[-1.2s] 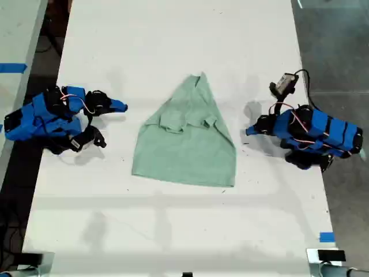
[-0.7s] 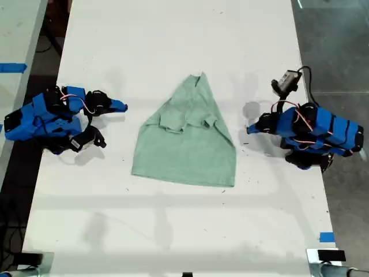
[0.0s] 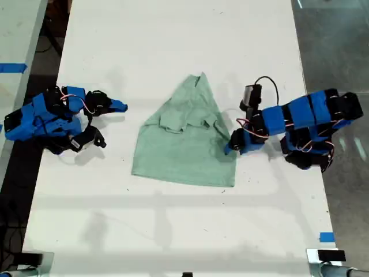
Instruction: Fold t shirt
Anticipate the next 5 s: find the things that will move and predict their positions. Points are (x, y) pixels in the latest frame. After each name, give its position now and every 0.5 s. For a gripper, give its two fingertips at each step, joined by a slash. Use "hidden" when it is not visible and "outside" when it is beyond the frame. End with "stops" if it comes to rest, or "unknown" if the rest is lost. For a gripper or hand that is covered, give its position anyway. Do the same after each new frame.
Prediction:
mint green t-shirt: (187, 138) (192, 140) (198, 142) (201, 143) (197, 142) stops
robot's right gripper: (237, 151)/(247, 152) (237, 155)/(246, 156) (248, 149)/(249, 150) (226, 145)/(227, 145) (202, 154)/(204, 154) (210, 150)/(216, 149) (244, 138)/(245, 138) (248, 138)/(249, 138) stops

